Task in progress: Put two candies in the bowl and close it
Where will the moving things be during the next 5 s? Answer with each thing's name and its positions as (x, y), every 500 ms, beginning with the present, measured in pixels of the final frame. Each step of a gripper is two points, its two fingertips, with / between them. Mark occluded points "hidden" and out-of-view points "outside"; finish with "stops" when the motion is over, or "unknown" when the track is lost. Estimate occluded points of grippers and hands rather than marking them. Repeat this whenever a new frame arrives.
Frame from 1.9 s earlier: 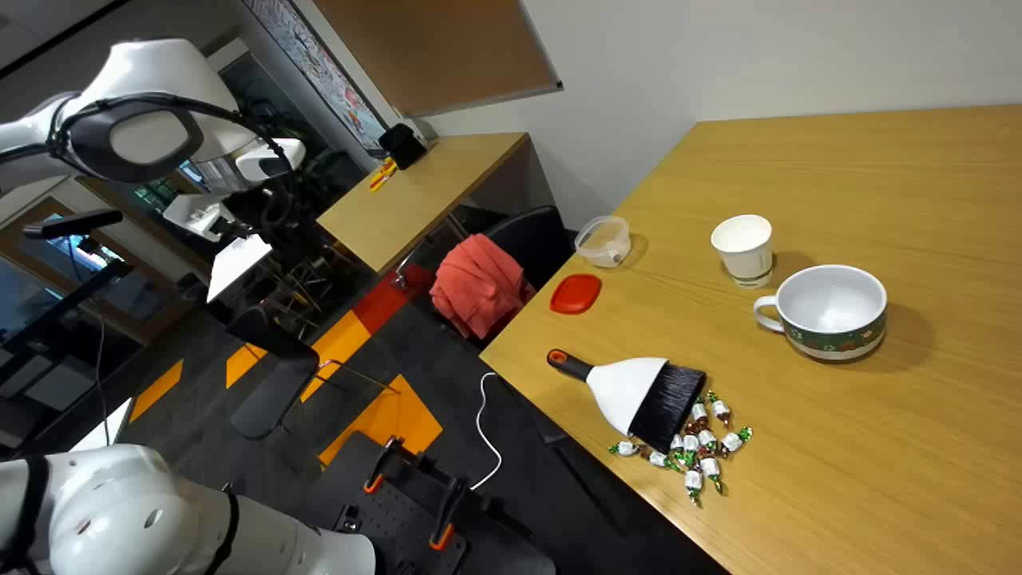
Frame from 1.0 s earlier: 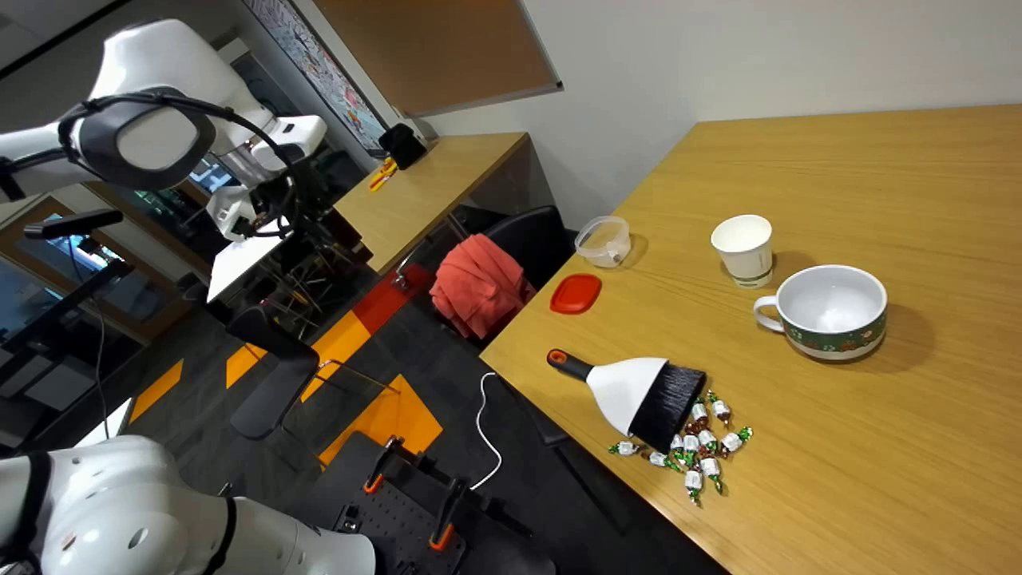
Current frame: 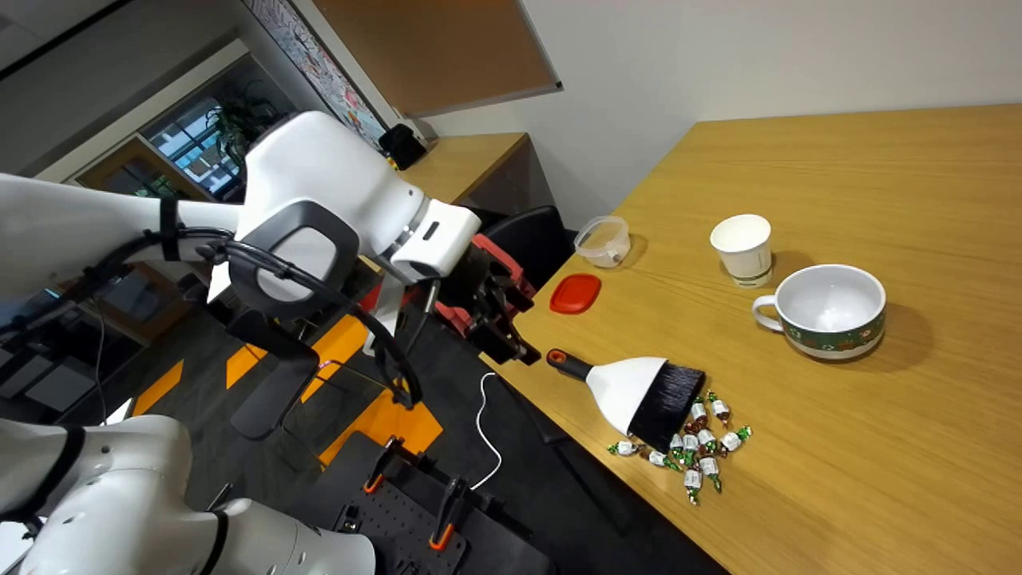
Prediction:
gripper: (537, 356)/(529, 309) (549, 368)/(542, 319) (584, 376)/(577, 325) (648, 412)/(639, 359) (692, 443)/(684, 386) (710, 463)/(702, 402) (713, 456)/(707, 411) (723, 455)/(717, 414) (743, 463)/(736, 429) (749, 461)/(743, 426) (748, 443)/(746, 434)

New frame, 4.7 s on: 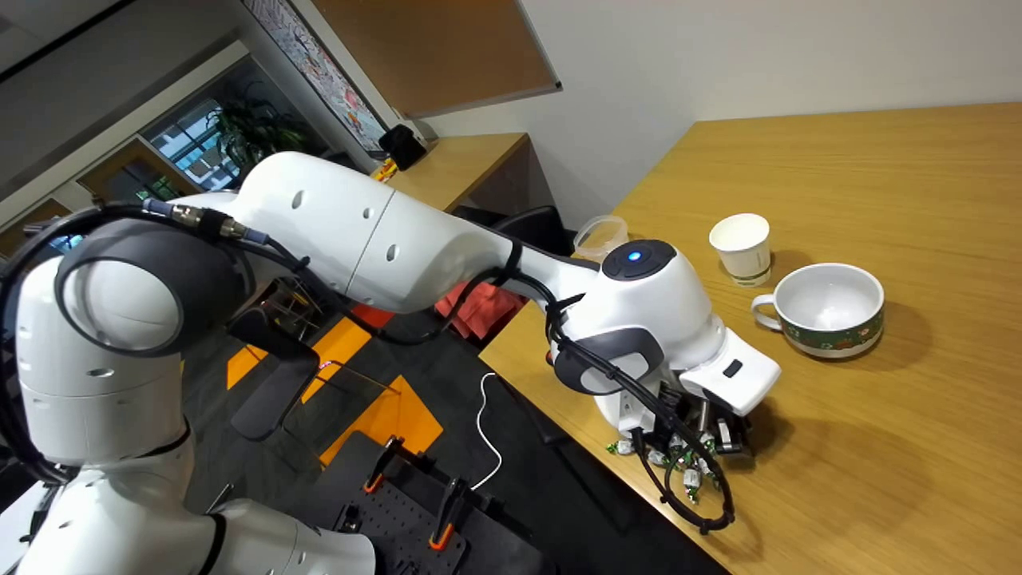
green wrapped candy: (733, 441) (727, 417) (722, 393) (635, 284) (602, 252) (603, 248) (600, 238) (597, 228) (595, 223) (601, 254) (602, 252)
gripper: (749, 456)/(743, 426) (748, 443)/(746, 434) (731, 395)/(729, 387) (644, 281)/(642, 275) (611, 253)/(608, 248) (612, 245)/(610, 240) (600, 214)/(597, 210) (604, 211)/(601, 208) (600, 214)/(597, 211) (597, 217)/(585, 206) (609, 221)/(589, 200)

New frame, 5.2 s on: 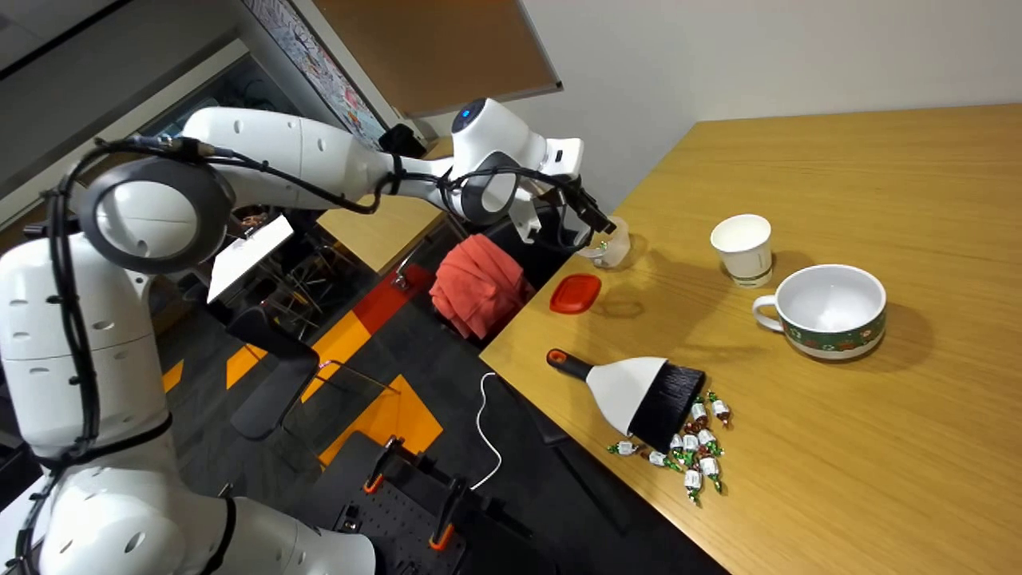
gripper: (612, 227)/(593, 204) (624, 275)/(608, 242) (653, 347)/(639, 302) (675, 401)/(664, 350) (678, 398)/(667, 348) (707, 409)/(695, 358) (727, 431)/(714, 378) (730, 439)/(722, 392) (725, 436)/(720, 399) (723, 429)/(720, 400) (727, 421)/(725, 406)

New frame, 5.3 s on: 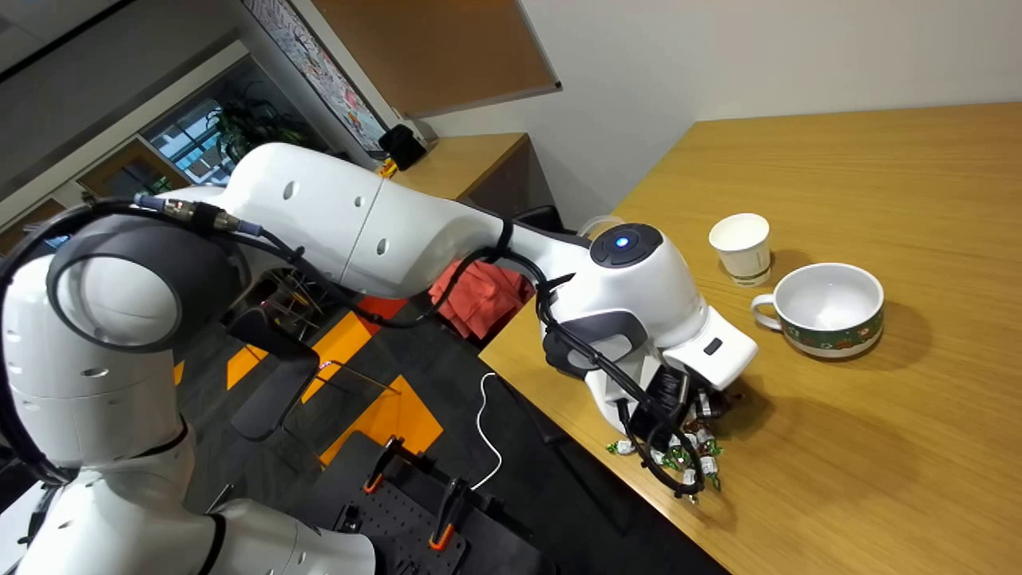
brown wrapped candy: (719, 401) (671, 310) (610, 264) (577, 241) (576, 228) (584, 218) (597, 221) (604, 241) (607, 256) stops
gripper: (725, 409)/(724, 401) (679, 319)/(677, 313) (593, 240)/(590, 236) (588, 239)/(584, 235) (583, 223)/(579, 220) (590, 216)/(586, 213) (604, 225)/(598, 222) (603, 221)/(582, 209) (579, 206)/(551, 194) (561, 238)/(530, 232) (569, 254)/(537, 248)

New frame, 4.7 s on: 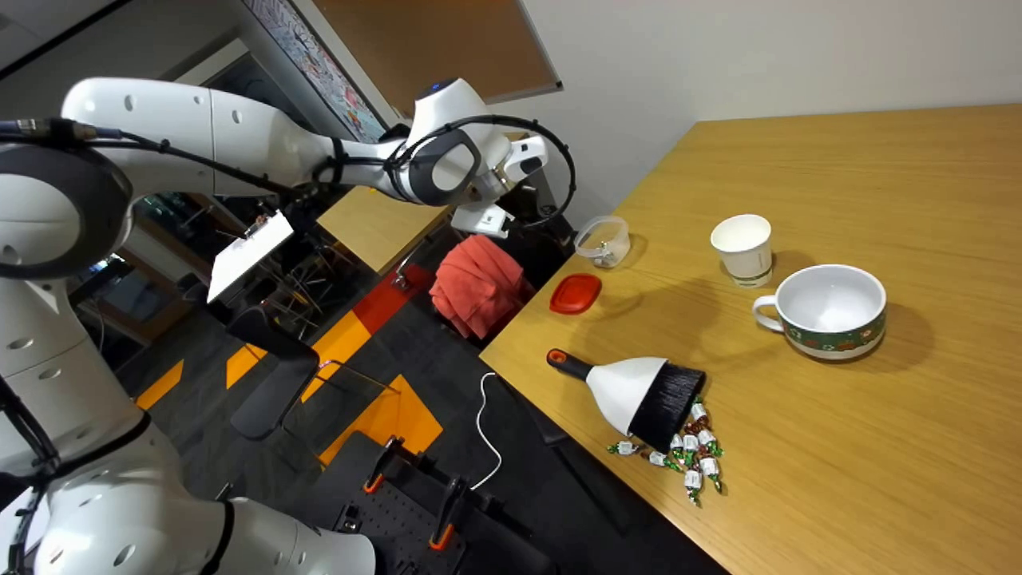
gripper: (569, 250)/(537, 245) (570, 253)/(538, 248) (582, 260)/(549, 258) (585, 261)/(551, 260) (595, 264)/(562, 264) (601, 279)/(573, 278) (608, 287)/(584, 286) (609, 290)/(588, 289) (608, 290)/(589, 289) (603, 288)/(590, 288) (598, 288)/(593, 288)

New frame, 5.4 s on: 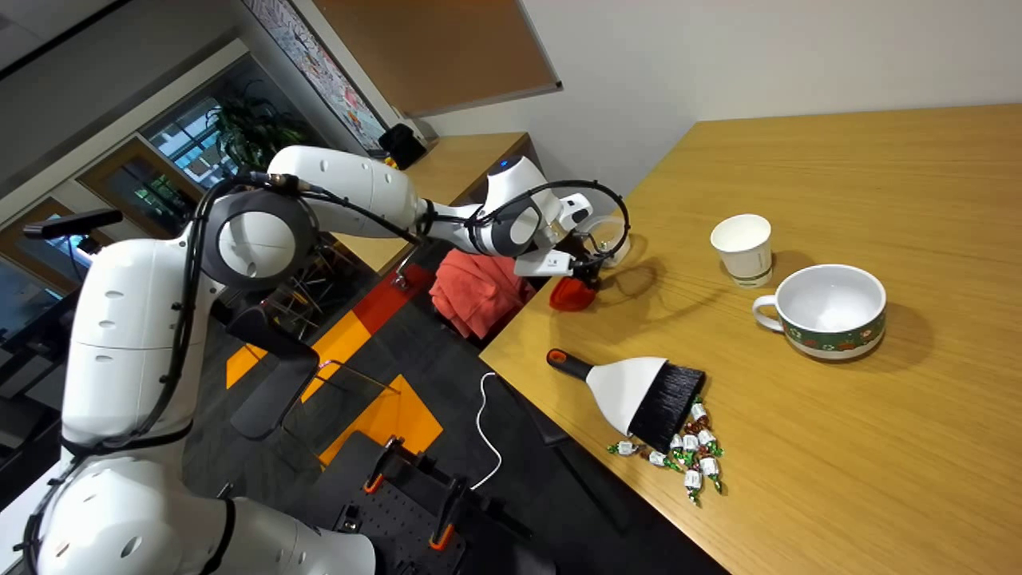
red plastic lid: (573, 292) (557, 273) (553, 249) (565, 236) (581, 232) (585, 233) (588, 231) (588, 230) (596, 232) stops
gripper: (596, 286)/(594, 286) (580, 267)/(578, 267) (570, 236)/(568, 236) (589, 223)/(587, 223) (605, 221)/(603, 221) (607, 223)/(604, 224) (611, 224)/(608, 224) (612, 225)/(609, 225) (618, 226)/(616, 226) stops

